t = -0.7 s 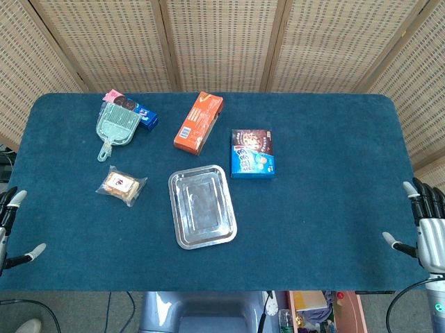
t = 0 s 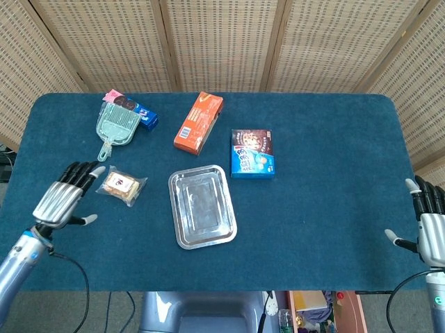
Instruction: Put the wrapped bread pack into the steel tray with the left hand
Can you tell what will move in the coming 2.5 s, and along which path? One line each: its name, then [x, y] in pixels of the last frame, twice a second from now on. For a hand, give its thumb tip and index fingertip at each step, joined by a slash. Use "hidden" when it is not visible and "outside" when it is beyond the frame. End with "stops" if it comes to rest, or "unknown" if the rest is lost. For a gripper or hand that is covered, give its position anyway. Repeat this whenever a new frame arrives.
wrapped bread pack: [122, 186] [122, 186] [126, 187] [148, 194] [194, 210] [208, 210]
left robot hand: [96, 216]/[104, 168] [116, 199]/[130, 162] [120, 195]/[133, 169] [142, 203]/[155, 177] [185, 219]/[202, 192] [188, 215]/[207, 175]
right robot hand: [387, 231]/[407, 180] [390, 227]/[412, 177] [396, 225]/[419, 176] [404, 224]/[427, 174] stops

